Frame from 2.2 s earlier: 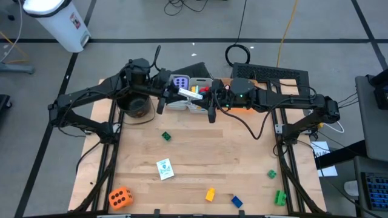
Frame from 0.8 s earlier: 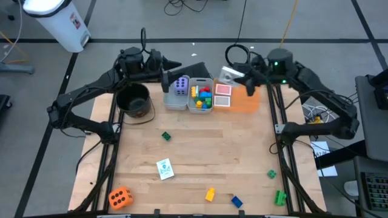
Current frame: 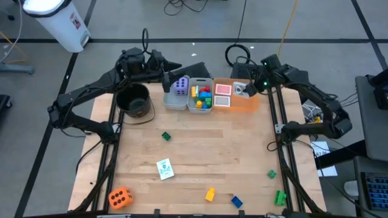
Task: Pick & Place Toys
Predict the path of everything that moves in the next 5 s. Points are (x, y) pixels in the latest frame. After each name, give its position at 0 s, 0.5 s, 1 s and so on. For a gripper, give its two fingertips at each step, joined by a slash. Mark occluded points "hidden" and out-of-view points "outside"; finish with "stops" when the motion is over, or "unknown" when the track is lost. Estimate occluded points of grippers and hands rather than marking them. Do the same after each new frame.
robot's left gripper: (182, 65)/(186, 73) (182, 67)/(186, 75) (182, 69)/(185, 78) (182, 69)/(185, 78) (182, 70)/(185, 78) (182, 71)/(185, 78) (183, 72)/(185, 80) (183, 72)/(185, 80) (183, 72)/(185, 80) (185, 73)/(188, 81) (189, 76)/(192, 84)
robot's right gripper: (243, 90)/(244, 89) (242, 88)/(244, 88) (242, 86)/(244, 86) (240, 88)/(242, 88) (240, 89)/(241, 89) (240, 89)/(244, 89) (243, 84)/(248, 84) (242, 84)/(246, 83) (230, 85)/(232, 83) (238, 93)/(241, 91) (241, 92)/(243, 90)

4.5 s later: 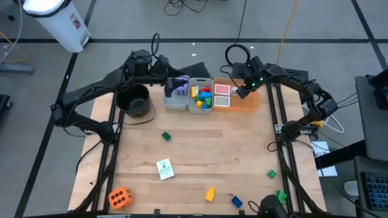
robot's left gripper: (185, 73)/(188, 81) (189, 76)/(192, 84) (189, 76)/(192, 83) (189, 75)/(192, 82) (189, 75)/(192, 82) (185, 72)/(188, 79) (167, 97)/(169, 103) (158, 113)/(161, 122) (157, 125)/(155, 135) (166, 130)/(163, 139) (169, 134)/(164, 142)
robot's right gripper: (238, 93)/(241, 91) (241, 92)/(243, 90) (240, 93)/(240, 92) (240, 91)/(241, 90) (239, 88)/(240, 87) (231, 74)/(232, 74) (222, 97)/(222, 95) (208, 124)/(209, 118) (195, 135)/(196, 127) (195, 133)/(199, 126) (195, 133)/(199, 125)

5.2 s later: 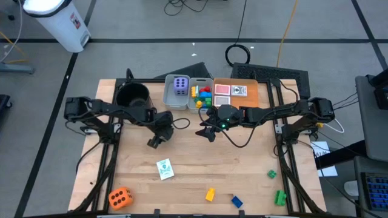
dark green toy brick: hidden (171, 133) (181, 126) (189, 117) (194, 113) (197, 115) (198, 116) (199, 117) (198, 115) (199, 112) (199, 109)
robot's left gripper: (170, 133)/(165, 142) (169, 132)/(166, 139) (178, 129)/(176, 134) (191, 112)/(189, 115) (195, 117)/(192, 118) (199, 120)/(197, 119) (200, 118)/(198, 118) (200, 119)/(197, 119) (201, 117)/(197, 117) (201, 111)/(197, 111) (201, 110)/(198, 110)
robot's right gripper: (195, 133)/(199, 125) (196, 133)/(200, 125) (202, 125)/(202, 115) (203, 123)/(204, 107) (199, 120)/(201, 104) (199, 121)/(201, 106) (199, 120)/(200, 110) (199, 119)/(200, 115) (199, 118)/(200, 115) stops

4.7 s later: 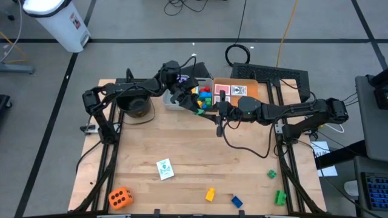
dark green toy brick: (199, 111) (199, 107) (198, 104) (199, 98) (201, 92) (202, 89) (203, 87) (204, 84) stops
robot's left gripper: (201, 111)/(197, 111) (203, 108)/(199, 109) (203, 97)/(197, 98) (203, 81)/(198, 84) (200, 69)/(199, 78) (202, 77)/(201, 91) (204, 79)/(203, 95) (204, 77)/(204, 93) (205, 78)/(205, 89) stops
robot's right gripper: (200, 117)/(200, 114) (200, 117)/(200, 114) (200, 112)/(200, 110) (201, 98)/(201, 97) (203, 91)/(203, 91) (204, 90)/(204, 90) (204, 85)/(205, 85) (205, 82)/(205, 83) stops

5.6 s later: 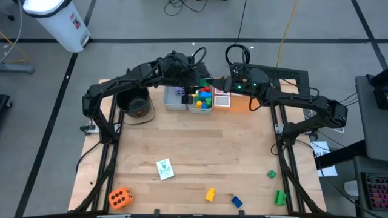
dark green toy brick: (204, 82) (204, 81) (204, 81) (206, 82) (206, 83) (205, 86) (205, 87) hidden hidden (206, 91) (206, 91)
robot's left gripper: (204, 79)/(204, 86) (201, 73)/(201, 81) (204, 79)/(204, 85) (205, 83)/(206, 87) (205, 84)/(207, 88) (205, 85)/(207, 89) (204, 88)/(206, 91) (204, 87)/(207, 92) (203, 81)/(208, 87) (202, 68)/(205, 76) (193, 78)/(191, 86)
robot's right gripper: (206, 80)/(206, 80) (209, 78)/(210, 79) (212, 85)/(213, 84) (223, 88)/(227, 85) (226, 90)/(230, 88) (227, 93)/(231, 91) (227, 93)/(230, 92) (228, 93)/(231, 92) (228, 92)/(231, 91) (227, 87)/(229, 86) (229, 82)/(227, 81)

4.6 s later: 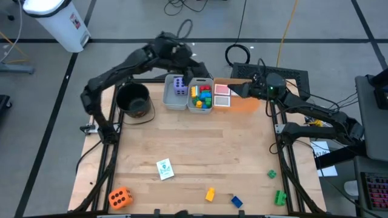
robot's left gripper: (200, 66)/(203, 73) (192, 83)/(189, 91) (192, 106)/(185, 115) (189, 114)/(182, 123) (189, 115)/(182, 124) (190, 114)/(184, 123) (191, 112)/(185, 121) stops
robot's right gripper: (227, 85)/(229, 85) (225, 87)/(225, 85) (225, 136)/(229, 131) (262, 174)/(268, 167) (273, 176)/(279, 169) (272, 175)/(278, 170) (271, 176)/(277, 170) (270, 177)/(275, 172) stops

